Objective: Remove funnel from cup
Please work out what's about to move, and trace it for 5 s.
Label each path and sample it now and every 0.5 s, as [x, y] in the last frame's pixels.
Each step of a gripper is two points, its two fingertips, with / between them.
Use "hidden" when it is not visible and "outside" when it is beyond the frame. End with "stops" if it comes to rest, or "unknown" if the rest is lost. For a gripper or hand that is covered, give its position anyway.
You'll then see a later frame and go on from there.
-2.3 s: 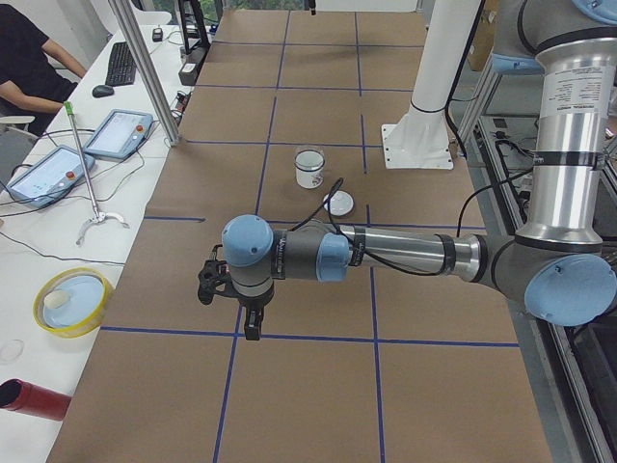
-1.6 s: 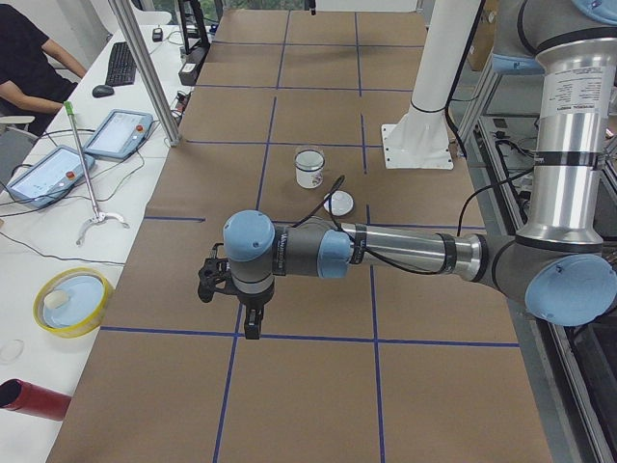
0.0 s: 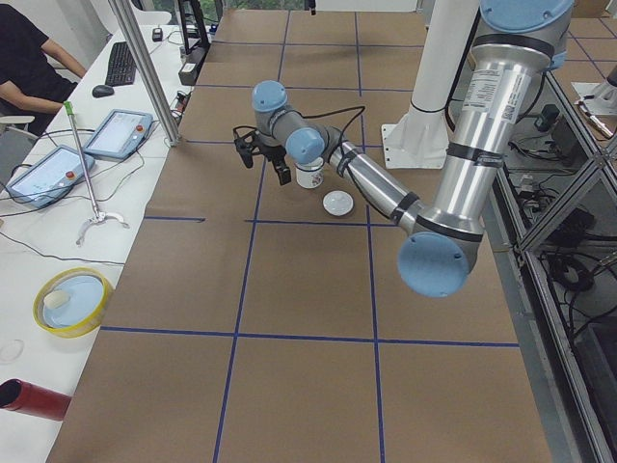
clear glass funnel: [309, 159] [309, 159] [309, 159] [309, 159] [306, 152] [301, 140] [272, 146] [239, 153] [228, 163] [228, 174] [228, 178]
robot's left gripper: [283, 185]/[272, 163] [300, 152]/[286, 137] [305, 151]/[291, 140] [305, 156]/[293, 146] [301, 153]/[299, 151] [294, 135]/[294, 135] [267, 121]/[266, 120] [233, 136]/[232, 135] [213, 154]/[213, 153] [222, 163]/[221, 162] [232, 174]/[225, 161]

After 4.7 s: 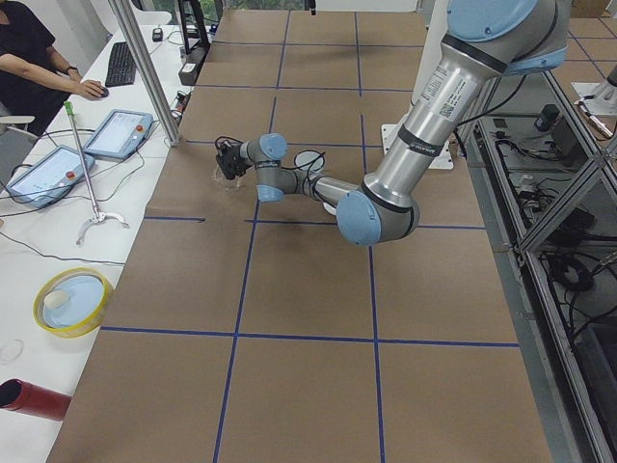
white round lid: [338, 203] [338, 203] [338, 203] [338, 203] [338, 203] [338, 203] [338, 203] [338, 203] [338, 203] [334, 191] [327, 177]
robot's left gripper: [223, 165]/[221, 161] [244, 183]/[234, 164] [283, 202]/[271, 182] [324, 213]/[310, 195] [342, 206]/[328, 190] [341, 200]/[328, 187] [340, 203]/[328, 189] [345, 206]/[333, 192] [344, 203]/[336, 194] [341, 195]/[335, 189] [337, 177]/[332, 171]

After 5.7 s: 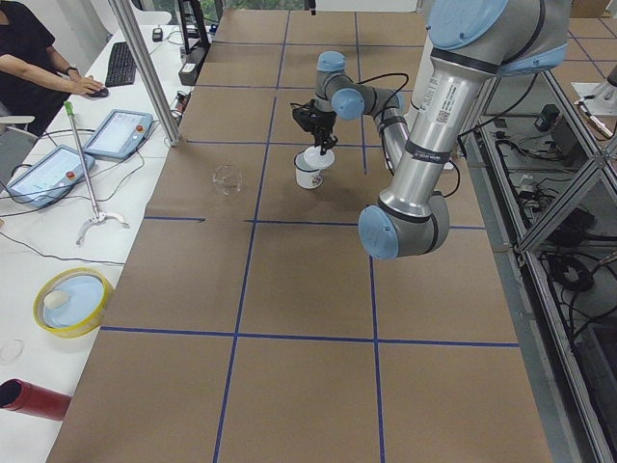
white round lid: [319, 157] [315, 157] [311, 157] [307, 156] [307, 158] [308, 158] [308, 158] [308, 158] hidden hidden hidden
robot's left gripper: [323, 155]/[318, 149] [318, 156]/[313, 150] [315, 154]/[311, 149] [311, 155]/[306, 149] [310, 156]/[306, 150] [310, 156]/[306, 150] [313, 158]/[304, 147] [314, 157]/[302, 142] [290, 160]/[284, 142] [250, 204]/[253, 181] [228, 285]/[240, 255]

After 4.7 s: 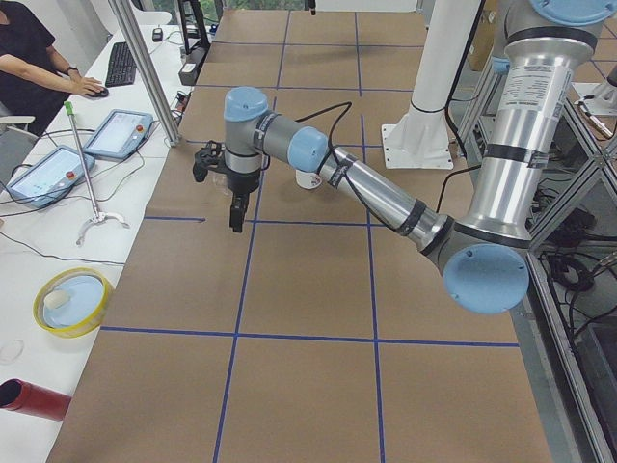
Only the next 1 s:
robot's left gripper: [238, 231]/[245, 206] [229, 311]/[243, 277] [251, 333]/[262, 296]

